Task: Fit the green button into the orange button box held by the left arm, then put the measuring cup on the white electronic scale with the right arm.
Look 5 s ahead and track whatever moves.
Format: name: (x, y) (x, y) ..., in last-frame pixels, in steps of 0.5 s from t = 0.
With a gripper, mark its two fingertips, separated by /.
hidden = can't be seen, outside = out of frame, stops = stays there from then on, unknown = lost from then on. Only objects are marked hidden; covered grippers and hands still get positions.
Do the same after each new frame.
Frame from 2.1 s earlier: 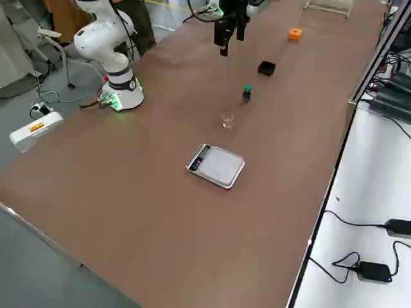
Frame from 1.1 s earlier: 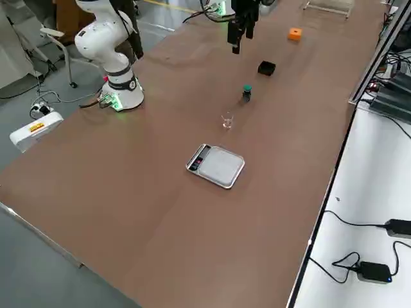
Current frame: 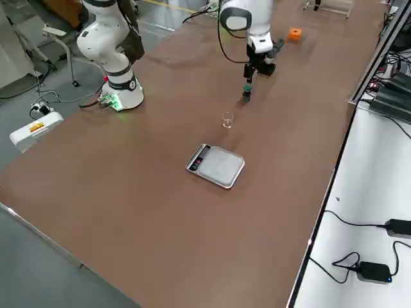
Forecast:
green push button: (247, 94) (247, 94) (247, 94) (247, 94) (247, 94) (247, 94) (248, 92) (249, 90) (257, 75) (268, 53) (267, 57)
orange button box: (295, 34) (295, 34) (295, 34) (295, 34) (295, 34) (295, 34) (296, 34) (297, 33) (304, 25) (316, 11) (321, 3)
robot's left gripper: (314, 10)/(317, 5) (302, 24)/(304, 18) (297, 31)/(299, 25) (296, 34)/(298, 27) (295, 34)/(297, 28) (294, 34)/(297, 28) (293, 34)/(296, 28) (293, 36)/(295, 30) (299, 33)/(302, 27) (313, 15)/(315, 8) (317, 6)/(319, 0)
robot's right gripper: (249, 81)/(258, 69) (246, 90)/(255, 78) (243, 90)/(253, 79) (243, 93)/(252, 83) (243, 94)/(251, 86) (244, 93)/(249, 88) (245, 93)/(249, 89) (245, 92)/(249, 88) (256, 76)/(260, 72) (266, 50)/(270, 46) (266, 51)/(269, 47)

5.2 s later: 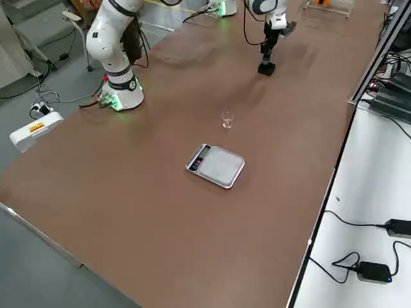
orange button box: (322, 0) (323, 0) (323, 0) (323, 0) (322, 1) (321, 1) (310, 11) (297, 23) (288, 33) (280, 42) (272, 51)
robot's left gripper: (319, 3)/outside (319, 3)/outside (319, 3)/outside (320, 3)/outside (320, 3)/outside (319, 4)/outside (308, 12)/(311, 7) (293, 26)/(297, 20) (282, 38)/(286, 32) (273, 49)/(278, 42) (268, 55)/(273, 47)
robot's right gripper: (265, 56)/(268, 53) (265, 58)/(268, 55) (265, 60)/(268, 57) (264, 61)/(268, 57) (264, 61)/(270, 55) (270, 55)/(280, 47) (270, 44)/(282, 35) (247, 32)/(261, 22) (217, 47)/(232, 34) (213, 47)/(228, 33) (220, 54)/(232, 41)

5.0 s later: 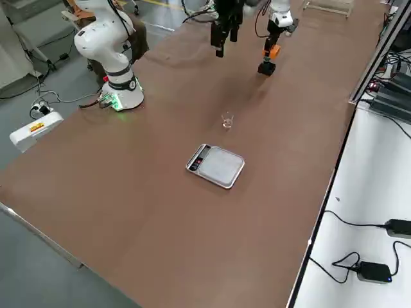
robot's left gripper: (268, 55)/(273, 47) (269, 57)/(274, 49) (268, 60)/(273, 52) (268, 59)/(273, 52) (268, 59)/(273, 51) (266, 59)/(271, 51) (266, 59)/(270, 51) stops
robot's right gripper: (220, 54)/(232, 41) (226, 90)/(236, 77) (227, 100)/(238, 88) (228, 112)/(239, 100) (229, 114)/(238, 104) (228, 116)/(237, 107) (229, 117)/(235, 110) (230, 117)/(234, 113) stops

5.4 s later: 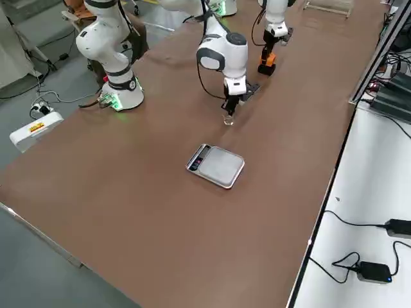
clear measuring cup: (229, 117) (227, 129) (225, 141) (224, 151) (223, 159) (223, 162) stops
robot's right gripper: (231, 113)/(232, 112) (232, 108)/(233, 107) (225, 130)/(226, 129) (226, 150)/(227, 149) (225, 154)/(225, 153) (224, 155)/(226, 152) (224, 157)/(226, 149) (223, 154)/(226, 144) (226, 144)/(229, 134) (231, 106)/(236, 96) (234, 77)/(243, 63)

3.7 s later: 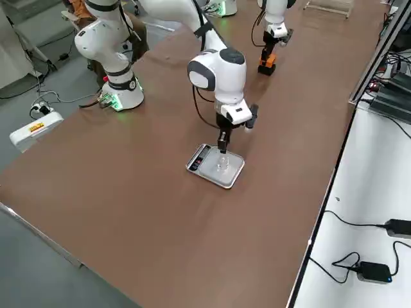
robot's left gripper: (264, 64)/(269, 56) (264, 64)/(269, 56) (264, 64)/(269, 55) (264, 64)/(269, 55) (265, 64)/(270, 55) (265, 63)/(270, 55) (266, 62)/(271, 54) (266, 61)/(271, 53) (267, 59)/(272, 51) (271, 56)/(274, 50) (270, 54)/(270, 54)
robot's right gripper: (224, 151)/(227, 141) (227, 131)/(231, 121) (233, 89)/(239, 78) (235, 69)/(244, 56) (234, 58)/(246, 43) (235, 51)/(246, 35) (227, 40)/(241, 24) (224, 38)/(239, 23) (220, 36)/(239, 23) (217, 37)/(235, 24) (213, 38)/(231, 25)

